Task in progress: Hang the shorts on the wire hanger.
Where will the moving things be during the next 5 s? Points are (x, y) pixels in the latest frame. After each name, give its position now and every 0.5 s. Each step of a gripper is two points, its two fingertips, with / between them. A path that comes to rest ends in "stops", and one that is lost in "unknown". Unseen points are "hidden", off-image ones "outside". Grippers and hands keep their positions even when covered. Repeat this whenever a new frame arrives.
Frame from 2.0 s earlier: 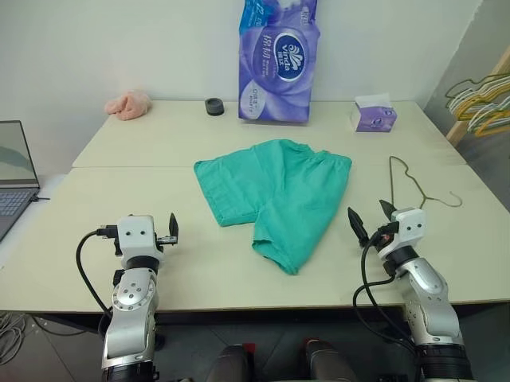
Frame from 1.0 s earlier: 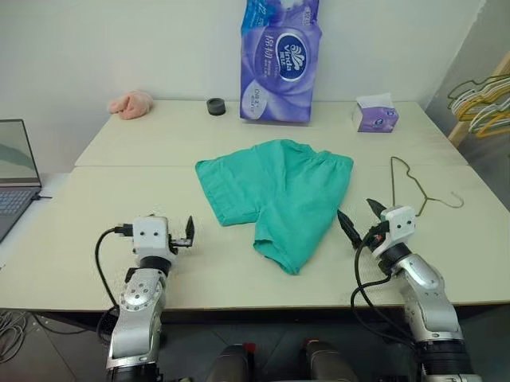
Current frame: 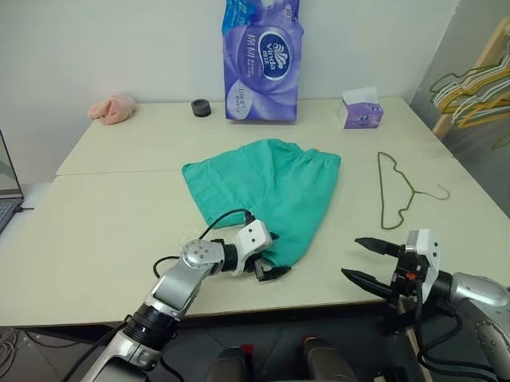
teal shorts: (269, 196) (253, 183) (235, 169) (229, 167) (221, 166) (253, 181) (269, 219) (269, 226) stops
green wire hanger: (402, 191) (400, 190) (398, 189) (394, 189) (393, 188) (390, 187) (390, 187) (397, 189) stops
left gripper: (279, 236)/(292, 268) (244, 211)/(252, 228) (200, 178)/(202, 182) (199, 174)/(202, 177) (199, 177)/(202, 181) (230, 208)/(233, 212) (219, 233)/(221, 238) (202, 242)/(212, 266) (210, 244)/(218, 279) (218, 243)/(222, 279) (222, 238)/(228, 273)
right gripper: (341, 270)/(355, 240) (324, 251)/(338, 221) (303, 229)/(317, 200) (275, 185)/(295, 158) (268, 173)/(271, 169) (312, 188)/(313, 185) (293, 249)/(294, 246) (300, 266)/(296, 230) (314, 307)/(308, 256) (308, 296)/(303, 260) (304, 276)/(304, 269)

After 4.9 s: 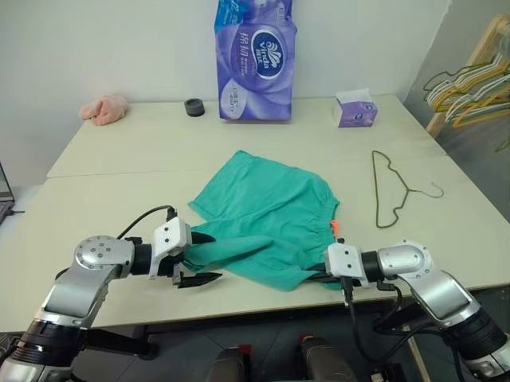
teal shorts: (269, 224) (268, 220) (268, 221) (269, 222) (271, 225) (274, 231) (278, 232) (270, 219) (270, 201) (267, 214) (265, 228)
left gripper: (216, 240)/(223, 274) (245, 230)/(249, 271) (236, 239)/(239, 266) (228, 249)/(229, 261) (223, 254)/(223, 258) (229, 254)/(229, 258) (231, 252)/(231, 257) (223, 238)/(223, 243) (228, 175)/(229, 180) (218, 223)/(218, 228) (208, 271)/(207, 275)
right gripper: (305, 279)/(306, 270) (297, 268)/(297, 265) (302, 269)/(302, 266) (306, 270)/(306, 266) (313, 274)/(313, 266) (323, 296)/(324, 274) (333, 298)/(332, 276) (334, 252)/(334, 244) (320, 179)/(320, 175) (318, 220)/(317, 215) (315, 260)/(314, 254)

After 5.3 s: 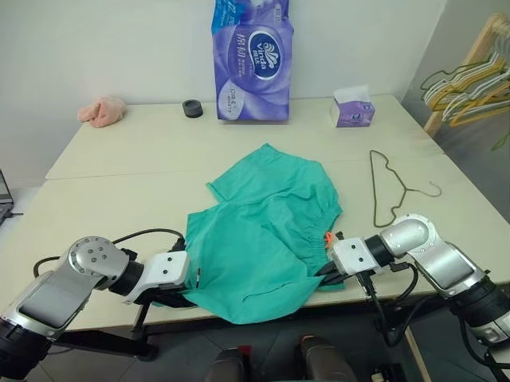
teal shorts: (264, 236) (264, 239) (261, 240) (258, 240) (256, 240) (255, 240) stops
green wire hanger: (394, 189) (398, 190) (396, 189) (393, 188) (385, 189) (372, 184) (328, 177) (289, 180) (278, 185) (274, 189) (266, 192)
left gripper: (202, 299)/(201, 304) (215, 258)/(215, 290) (233, 219)/(237, 256) (245, 198)/(251, 234) (246, 199)/(251, 234) (235, 183)/(245, 215) (218, 172)/(233, 193) (220, 192)/(233, 213) (229, 211)/(237, 230) (236, 224)/(240, 233) (233, 230)/(234, 234)
right gripper: (314, 284)/(312, 278) (328, 290)/(311, 251) (355, 242)/(363, 219) (378, 205)/(404, 200) (390, 205)/(405, 202) (398, 196)/(403, 193) (361, 174)/(364, 171) (322, 166)/(323, 162) (311, 171)/(312, 164) (308, 182)/(309, 170) (316, 199)/(319, 174)

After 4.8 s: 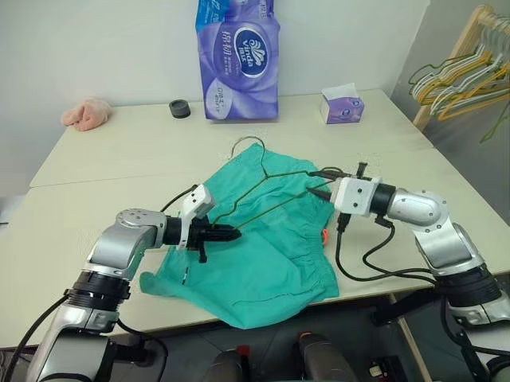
teal shorts: (251, 240) (251, 240) (253, 240) (255, 240) (257, 239) (260, 238) (252, 239) (250, 239) (249, 236) (257, 216) (248, 224)
green wire hanger: (271, 191) (260, 193) (272, 208) (297, 214) (331, 220) (366, 226) (393, 246) (382, 241) (356, 213) (336, 171) (300, 181)
left gripper: (241, 232)/(241, 236) (222, 228)/(223, 232) (229, 233)/(229, 238) (226, 229)/(228, 237) (224, 221)/(227, 231) (222, 213)/(226, 226) (238, 213)/(242, 229) (239, 210)/(243, 225) (237, 205)/(241, 220) (227, 181)/(235, 195) (210, 133)/(229, 165)
right gripper: (306, 188)/(308, 174) (330, 216)/(335, 176) (315, 234)/(316, 204) (334, 247)/(334, 232) (359, 264)/(359, 255) (383, 280)/(385, 277) (400, 310)/(401, 306) (389, 306)/(390, 302) (351, 266)/(352, 263) (332, 228)/(333, 225) (324, 230)/(324, 227)

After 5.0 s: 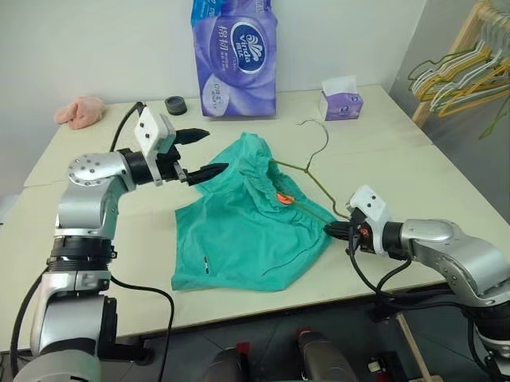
teal shorts: (248, 224) (245, 227) (242, 229) (240, 232) (241, 235) (240, 238) (242, 237) (252, 245) (264, 255) (266, 255) (273, 253)
green wire hanger: (300, 181) (286, 197) (281, 201) (278, 206) (280, 198) (281, 191) (280, 185) (274, 183) (268, 195) stops
left gripper: (210, 133)/(229, 165) (232, 153)/(240, 190) (242, 185)/(242, 215) (242, 205)/(242, 209) (243, 209)/(243, 212) (244, 210)/(244, 213) (242, 207)/(242, 210) (235, 209)/(235, 212) (228, 220)/(228, 224) stops
right gripper: (324, 230)/(324, 227) (321, 232)/(321, 229) (319, 231)/(320, 228) (323, 230)/(325, 223) (334, 237)/(345, 217) (320, 238)/(338, 219) (309, 235)/(324, 225) (321, 231)/(326, 227) (335, 230)/(340, 224) (337, 229)/(343, 224) (344, 222)/(350, 215)

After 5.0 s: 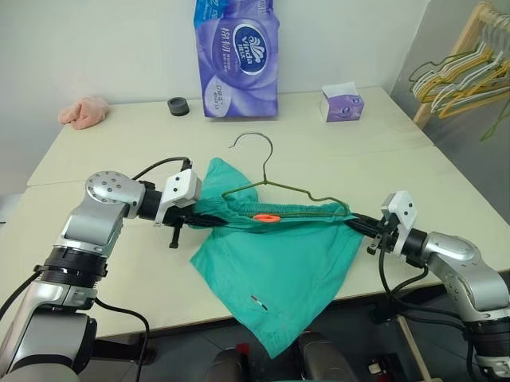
teal shorts: (273, 253) (276, 252) (278, 249) (279, 248) (283, 247) (282, 251) (279, 249) (276, 245) (276, 245) (275, 243) (275, 239)
green wire hanger: (269, 195) (269, 191) (272, 187) (271, 190) (271, 188) (267, 199) (254, 201) (242, 203) (240, 205) (243, 199) (246, 186)
left gripper: (228, 221)/(228, 224) (230, 220)/(230, 224) (233, 220)/(233, 224) (233, 223)/(233, 226) (232, 215)/(232, 218) (226, 234)/(226, 237) (218, 229)/(218, 232) (213, 230)/(213, 233) (215, 230)/(215, 233) (216, 223)/(216, 226) (219, 212)/(219, 215)
right gripper: (344, 222)/(350, 215) (344, 217)/(351, 210) (347, 216)/(355, 209) (348, 215)/(355, 208) (355, 216)/(362, 208) (355, 214)/(359, 205) (345, 211)/(346, 203) (329, 201)/(326, 191) (325, 203)/(323, 192) (330, 233)/(325, 212) (335, 278)/(333, 240)

